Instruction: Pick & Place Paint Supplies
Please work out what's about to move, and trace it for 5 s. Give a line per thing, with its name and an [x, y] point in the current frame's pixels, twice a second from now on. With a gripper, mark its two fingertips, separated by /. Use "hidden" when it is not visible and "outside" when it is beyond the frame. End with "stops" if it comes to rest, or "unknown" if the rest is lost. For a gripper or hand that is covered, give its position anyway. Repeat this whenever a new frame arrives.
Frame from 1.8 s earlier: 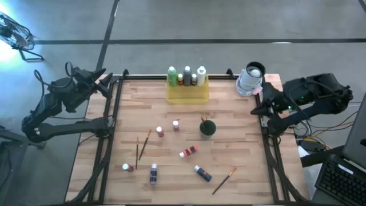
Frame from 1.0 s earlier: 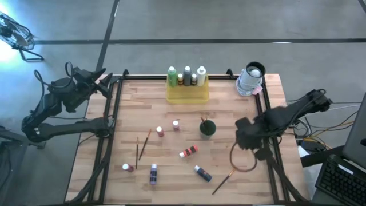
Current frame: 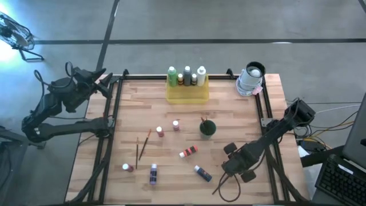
paintbrush with dark handle: [224, 181] [224, 181] [224, 181] [225, 178] [225, 175] [215, 148] [207, 113] [214, 98] [212, 105] [214, 106] [217, 108]
robot's right gripper: [237, 169]/[233, 164] [236, 172]/[234, 169] [236, 172]/[234, 168] [235, 171]/[235, 170] [237, 172]/[237, 171] [228, 130]/[228, 130] [223, 101]/[223, 101] [227, 84]/[227, 84] [225, 90]/[225, 90] [227, 93]/[227, 93] [229, 93]/[229, 93]

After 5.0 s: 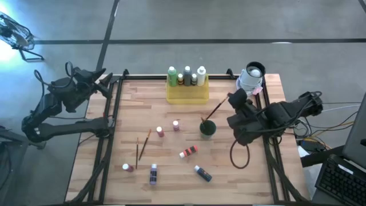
paintbrush with dark handle: [217, 108] [214, 105] [207, 109] [202, 111] [202, 110] [201, 108] [200, 108] [200, 109] [204, 98] [206, 84] [206, 78]
robot's left gripper: [113, 69]/[120, 74] [143, 81]/[144, 87] [183, 102]/[182, 106] [197, 104]/[194, 108] [200, 108]/[198, 111] [201, 111]/[199, 115] [200, 113]/[199, 114] [199, 114]/[199, 115] [205, 104]/[204, 105] [205, 83]/[205, 84] [207, 80]/[208, 81]
robot's right gripper: [229, 93]/[229, 93] [228, 91]/[228, 91] [219, 95]/[219, 95] [215, 97]/[215, 97] [215, 96]/[215, 96] [214, 94]/[214, 94] [213, 94]/[213, 94] [223, 81]/[224, 80] [226, 96]/[228, 92] [224, 90]/[229, 85] [221, 84]/[227, 78]

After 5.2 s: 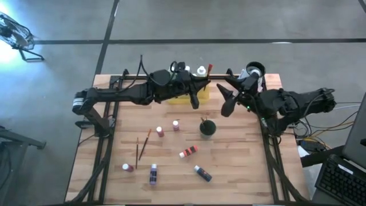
paintbrush with dark handle: [208, 77] [209, 80] [210, 82] [212, 84] [220, 99] [216, 115] [211, 123] [208, 125] [206, 126] stops
robot's left gripper: [209, 80]/[210, 81] [213, 85]/[213, 86] [213, 87]/[213, 88] [212, 87]/[213, 89] [191, 77]/[194, 84] [165, 65]/[169, 71] [154, 59]/[158, 65] stops
robot's right gripper: [218, 84]/[224, 78] [214, 81]/[219, 76] [211, 77]/[214, 73] [211, 76]/[211, 76] [222, 85]/[222, 85] [214, 113]/[214, 113] [210, 117]/[210, 117] [205, 120]/[205, 120] [199, 125]/[199, 125] stops

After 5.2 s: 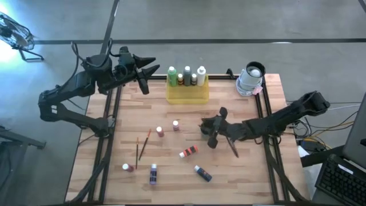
robot's right gripper: [199, 125]/[202, 119] [211, 108]/[214, 100] [237, 83]/[240, 76] [232, 91]/[233, 87] [218, 123]/[218, 121] [219, 136]/[219, 136] [212, 158]/[212, 158] [202, 167]/[202, 166] [194, 168]/[199, 163] [192, 172]/[198, 165] [194, 171]/[199, 165]

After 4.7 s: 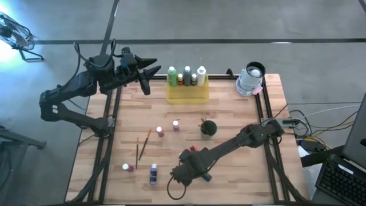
dark blue paint bottle with white cap: [203, 173] [203, 173] [203, 173] [200, 170] [195, 165] [196, 156] [211, 131] [195, 100] [194, 89] [195, 95] [190, 96]
robot's right gripper: [192, 171]/[198, 164] [195, 171]/[200, 165] [194, 172]/[199, 166] [195, 172]/[198, 169] [189, 170]/[192, 167] [189, 154]/[193, 150] [211, 122]/[215, 118] [187, 90]/[190, 86] [189, 90]/[191, 85] [194, 90]/[195, 86] [190, 90]/[191, 86]

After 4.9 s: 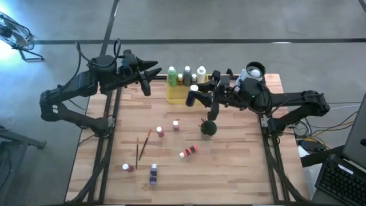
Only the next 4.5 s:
dark blue paint bottle with white cap: [192, 96] [186, 94] [185, 94] [185, 95] [184, 96] [185, 96] [184, 95] [184, 95] [182, 98] [180, 102]
robot's left gripper: [157, 62]/[161, 68] [171, 91]/[171, 98] [182, 96]/[181, 103] [186, 95]/[185, 103] [187, 90]/[186, 102] [190, 92]/[189, 104] [191, 96]/[190, 102] [190, 97]/[189, 102] [189, 98]/[188, 102] [187, 101]/[186, 106]
robot's right gripper: [190, 90]/[191, 86] [184, 89]/[185, 84] [182, 89]/[183, 85] [182, 91]/[183, 86] [181, 91]/[182, 87] [181, 90]/[182, 86] [181, 91]/[182, 86] [182, 91]/[183, 85] [191, 82]/[193, 75] [194, 83]/[196, 78]

